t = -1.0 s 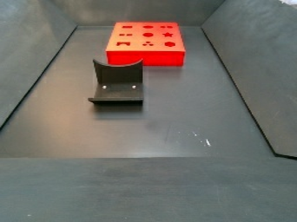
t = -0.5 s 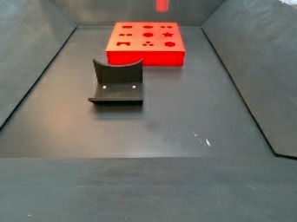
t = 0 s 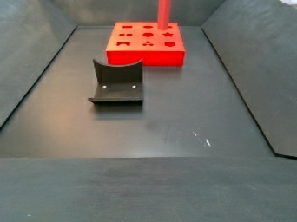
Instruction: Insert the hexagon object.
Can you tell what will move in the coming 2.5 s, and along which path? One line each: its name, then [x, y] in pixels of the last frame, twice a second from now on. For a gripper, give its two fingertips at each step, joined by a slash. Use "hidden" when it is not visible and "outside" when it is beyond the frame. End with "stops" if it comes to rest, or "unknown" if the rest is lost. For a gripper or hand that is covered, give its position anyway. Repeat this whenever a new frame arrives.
red hexagonal peg: [164, 7] [168, 14] [173, 19] [174, 21] [174, 25] [174, 29]
robot gripper: outside outside outside [170, 5]/[184, 4] [170, 13]/[183, 11] [169, 20]/[182, 18]

